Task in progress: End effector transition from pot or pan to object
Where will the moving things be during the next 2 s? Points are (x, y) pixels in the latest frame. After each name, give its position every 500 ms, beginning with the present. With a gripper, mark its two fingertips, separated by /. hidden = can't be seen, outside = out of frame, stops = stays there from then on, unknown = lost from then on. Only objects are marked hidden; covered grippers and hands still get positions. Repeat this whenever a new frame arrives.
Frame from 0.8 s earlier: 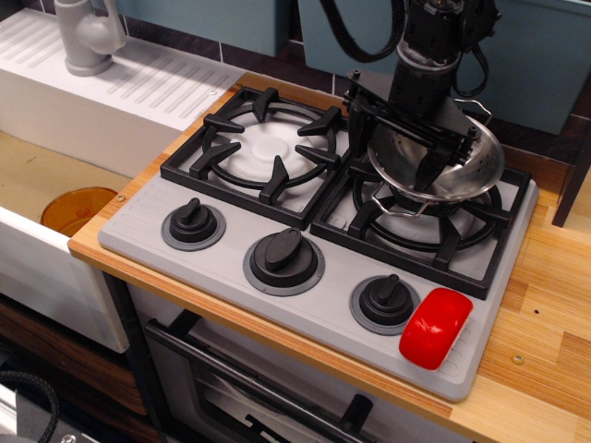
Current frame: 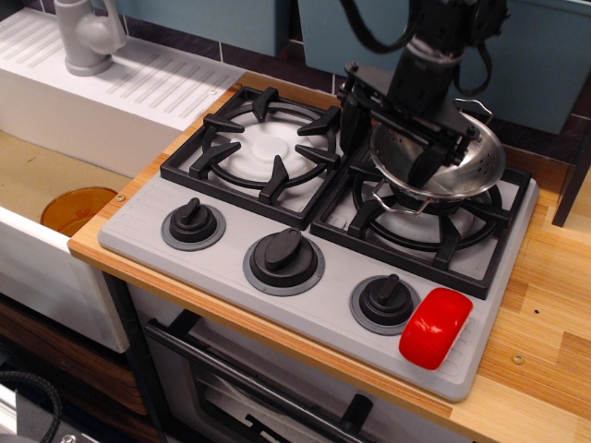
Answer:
black robot gripper: (347, 153)/(415, 186) (357, 100)/(428, 140) (402, 138)/(488, 187) (434, 197)/(525, 249) (430, 251)/(516, 302)

